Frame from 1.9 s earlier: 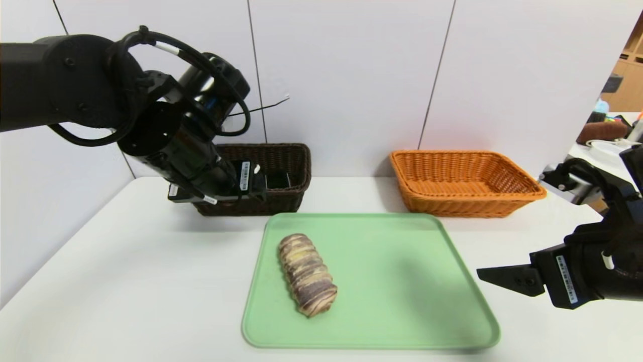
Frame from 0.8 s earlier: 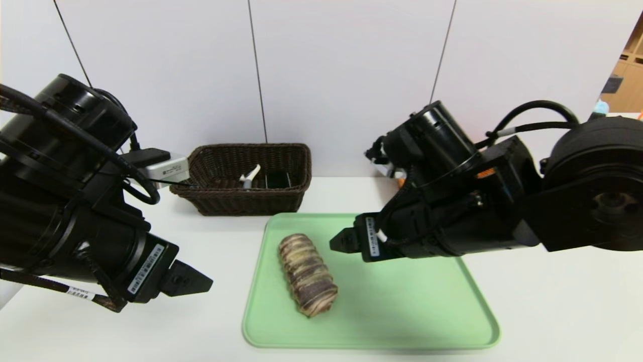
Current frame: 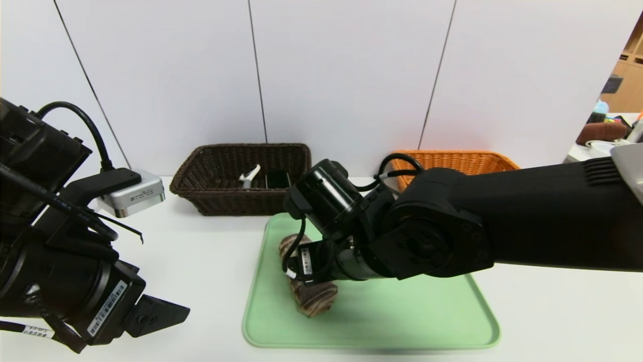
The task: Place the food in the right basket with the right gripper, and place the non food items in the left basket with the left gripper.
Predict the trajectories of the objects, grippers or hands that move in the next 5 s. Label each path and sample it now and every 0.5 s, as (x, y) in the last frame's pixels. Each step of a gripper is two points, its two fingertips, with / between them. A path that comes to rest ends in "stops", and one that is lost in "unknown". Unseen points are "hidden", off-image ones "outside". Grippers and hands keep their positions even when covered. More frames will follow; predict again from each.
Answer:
striped bread roll: (307, 275) (307, 275) (307, 275) (306, 270) (343, 224) (413, 170) (458, 149) (469, 147) (469, 160) (461, 169) (454, 174)
left gripper: (189, 313)/(158, 288) (189, 313)/(158, 288) (191, 312)/(159, 287) (191, 311)/(160, 286) (195, 305)/(163, 280) (200, 299)/(168, 275) (202, 296)/(170, 274) (204, 296)/(171, 274) (206, 297)/(174, 275) stops
right gripper: (288, 269)/(325, 255) (285, 279)/(327, 266) (288, 282)/(324, 271) (288, 276)/(323, 266) (326, 225)/(358, 218) (399, 170)/(427, 163) (446, 155)/(468, 141) (459, 154)/(479, 139) (461, 168)/(479, 153) (454, 176)/(471, 161) (448, 181)/(465, 166)

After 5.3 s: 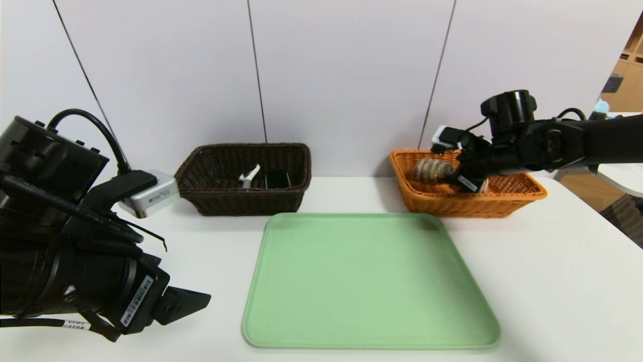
striped bread roll: (450, 177) (445, 180) (438, 185) stops
left gripper: (210, 298)/(179, 276) (210, 298)/(178, 276) (209, 298)/(178, 276) (177, 284)/(130, 262) (145, 271)/(83, 248) (111, 271)/(44, 247) (73, 298)/(23, 272) (35, 324)/(1, 296) (23, 355)/(0, 327) outside outside
right gripper: (445, 183)/(461, 169) (442, 182)/(464, 164) (441, 178)/(463, 162) (465, 173)/(496, 158) (489, 169)/(529, 155) (505, 166)/(551, 153) outside outside outside outside outside

